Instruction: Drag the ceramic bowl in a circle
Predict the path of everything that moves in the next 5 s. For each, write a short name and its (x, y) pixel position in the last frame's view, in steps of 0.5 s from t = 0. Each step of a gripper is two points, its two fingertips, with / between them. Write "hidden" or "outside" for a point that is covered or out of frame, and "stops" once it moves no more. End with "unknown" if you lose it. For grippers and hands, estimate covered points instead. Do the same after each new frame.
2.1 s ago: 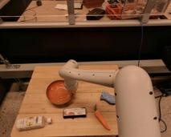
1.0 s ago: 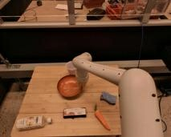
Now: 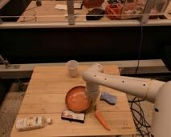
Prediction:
orange ceramic bowl: (79, 99) (65, 103) (57, 96) (65, 98) (72, 99) (79, 101) (85, 102) (82, 101) (80, 100) (78, 100) (75, 99)
black and white rectangular box: (73, 116) (69, 122) (69, 122) (69, 122) (69, 122) (69, 122) (69, 122) (69, 123) (69, 123) stops
robot's right gripper: (92, 104)/(91, 104) (80, 104)/(79, 104) (72, 96)/(71, 96) (79, 89)/(78, 89) (90, 88)/(89, 88) (97, 98)/(96, 97) (97, 105)/(96, 105) (83, 107)/(82, 107) (79, 101)/(78, 101) (78, 96)/(77, 95) (77, 97)/(75, 97)

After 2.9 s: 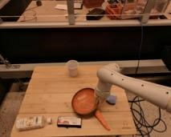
orange ceramic bowl: (85, 102) (83, 101) (81, 100) (78, 100) (76, 99) (73, 98) (71, 97) (69, 97) (66, 96) (64, 95) (63, 95)
black and white rectangular box: (69, 122) (69, 122) (69, 123) (69, 123) (68, 124) (68, 124) (68, 124) (68, 125) stops
robot's right gripper: (99, 105)/(98, 104) (85, 107)/(84, 107) (78, 103)/(77, 102) (78, 96)/(77, 95) (77, 98)/(76, 98) (76, 96)/(75, 96) (75, 97)/(74, 97) (76, 97)/(75, 97) (77, 98)/(75, 97) stops

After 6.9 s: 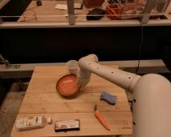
orange ceramic bowl: (68, 86) (77, 86) (87, 87) (88, 94) (77, 102) (70, 101) (62, 100) (59, 94) (63, 89) (75, 85) (84, 86)
robot's right gripper: (81, 89)/(80, 88) (89, 88)/(88, 88) (98, 93)/(97, 92) (100, 100)/(99, 100) (91, 106)/(90, 106) (84, 107)/(83, 107) (76, 103)/(75, 103) (73, 94)/(72, 94) (76, 91)/(75, 91) (88, 87)/(87, 87) (96, 89)/(95, 89)

